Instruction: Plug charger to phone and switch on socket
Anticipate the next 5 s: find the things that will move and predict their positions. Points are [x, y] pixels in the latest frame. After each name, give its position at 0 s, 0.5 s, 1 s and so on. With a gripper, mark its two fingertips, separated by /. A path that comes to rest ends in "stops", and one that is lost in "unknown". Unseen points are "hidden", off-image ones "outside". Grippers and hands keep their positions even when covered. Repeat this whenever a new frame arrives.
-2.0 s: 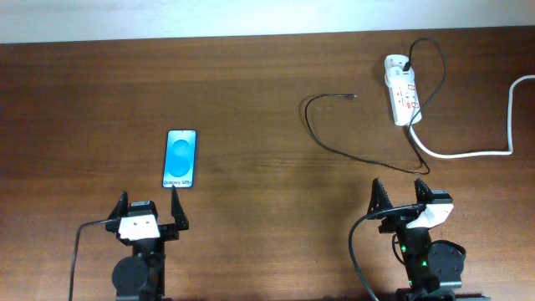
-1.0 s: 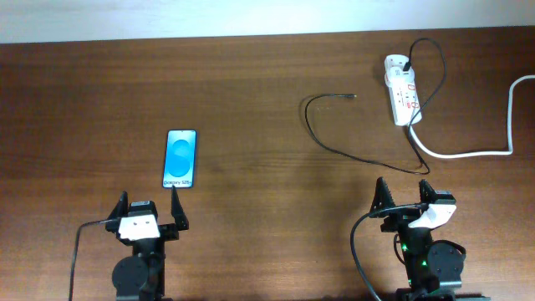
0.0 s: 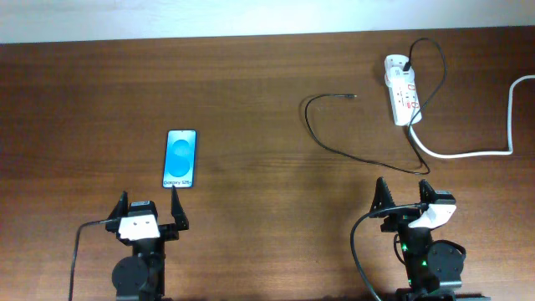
robot's left gripper: [127, 193]/[172, 188] [127, 193]/[172, 188] [127, 193]/[172, 188] [127, 193]/[172, 188] [127, 193]/[172, 188] [127, 194]/[173, 188] [131, 200]/[175, 194] [130, 188]/[176, 184] [135, 186]/[181, 183] [137, 184]/[182, 182] [147, 183]/[191, 184]

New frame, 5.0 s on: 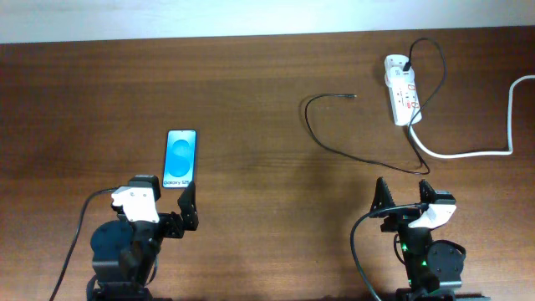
robot's left gripper: [147, 183]/[191, 184] [139, 167]/[185, 166] [147, 149]/[189, 145] [149, 150]/[189, 147] [157, 156]/[195, 157] [162, 162]/[198, 162] [162, 156]/[198, 156] [164, 158]/[200, 159] [169, 158]/[196, 159] [169, 162]/[196, 161] [169, 164]/[196, 156]

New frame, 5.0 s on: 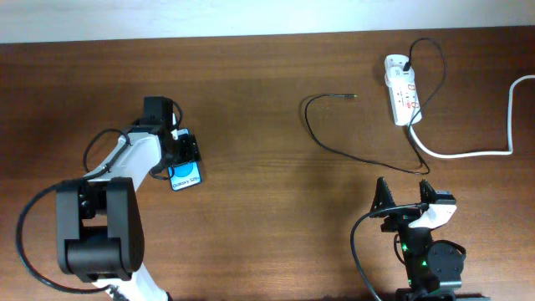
smartphone with blue screen: [182, 159] [183, 160] [183, 160] [183, 160] [183, 161] [183, 161] [211, 166] [244, 176] [256, 179] [255, 185] [251, 189]
robot's left gripper: [169, 164]/[196, 156] [167, 165]/[201, 154] [164, 165]/[199, 155] [166, 162]/[190, 155] [167, 165]/[193, 158] [170, 161]/[196, 152] [198, 165]/[227, 156] [236, 176]/[264, 166] [243, 177]/[271, 166] [243, 180]/[271, 169] [242, 195]/[270, 182]

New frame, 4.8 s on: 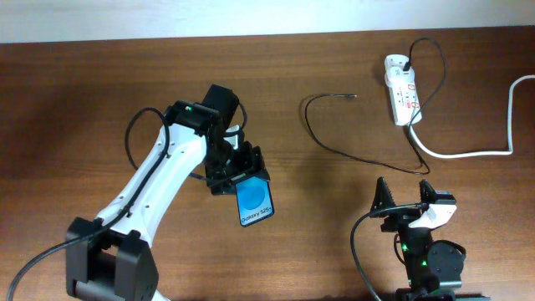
smartphone with blue screen: [252, 192] [249, 185] [250, 182] [251, 180] [249, 176] [246, 171] [241, 167] stops
robot's left gripper: [239, 191]/[268, 179] [238, 187]/[263, 171] [240, 183]/[264, 166] [240, 182]/[264, 165] [241, 179]/[265, 162] [233, 171]/[258, 156] [226, 162]/[251, 149] [226, 165]/[250, 147] stops
robot's right gripper: [381, 179]/[421, 181] [381, 179]/[421, 181] [381, 179]/[421, 181] [381, 179]/[421, 181] [381, 179]/[421, 181] [372, 181]/[408, 180] [328, 229]/[338, 214] [326, 237]/[331, 225] [328, 233]/[335, 215] [334, 213]/[350, 203] [333, 200]/[357, 200]

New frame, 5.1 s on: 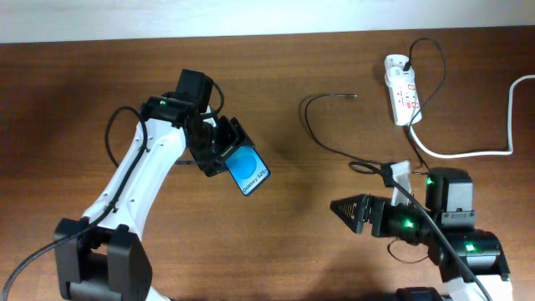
smartphone with blue screen: [241, 163] [241, 163] [242, 163] [242, 163] [242, 163] [243, 161] [245, 158] stops
robot's right gripper: [332, 207]/[357, 209] [323, 218]/[349, 216] [303, 205]/[329, 214] [311, 219]/[336, 222] [320, 200]/[347, 192] [276, 191]/[304, 185] [252, 167]/[282, 168] [249, 157]/[272, 157] [251, 154]/[262, 155] [252, 157]/[256, 157] [255, 157]/[255, 157]

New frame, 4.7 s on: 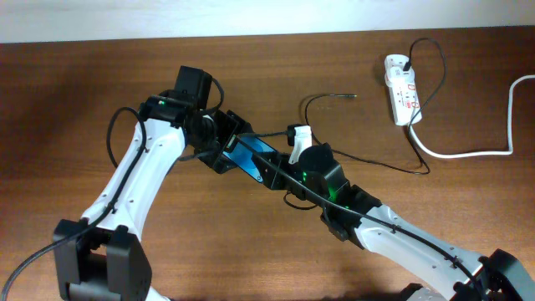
smartphone with blue screen: [249, 155] [249, 157] [249, 159] [249, 161] [251, 154] [253, 147] [254, 142] [256, 139] [257, 135] [263, 126] [265, 127]
robot's left gripper: [238, 163]/[254, 136] [237, 162]/[253, 135] [233, 164]/[257, 131] [215, 158]/[245, 128] [217, 160]/[240, 125] [224, 153]/[237, 123] [237, 138]/[243, 123] [237, 133]/[239, 126] [238, 129]/[241, 121] [231, 132]/[241, 99] [198, 134]/[212, 117]
robot's right gripper: [253, 157]/[256, 157] [254, 157]/[255, 157] [253, 158]/[254, 158] [256, 163]/[257, 163] [251, 149]/[251, 149] [249, 141]/[249, 141] [246, 134]/[246, 135] [250, 135]/[250, 135] [251, 131]/[251, 131] [264, 132]/[264, 132] [275, 135]/[275, 136]

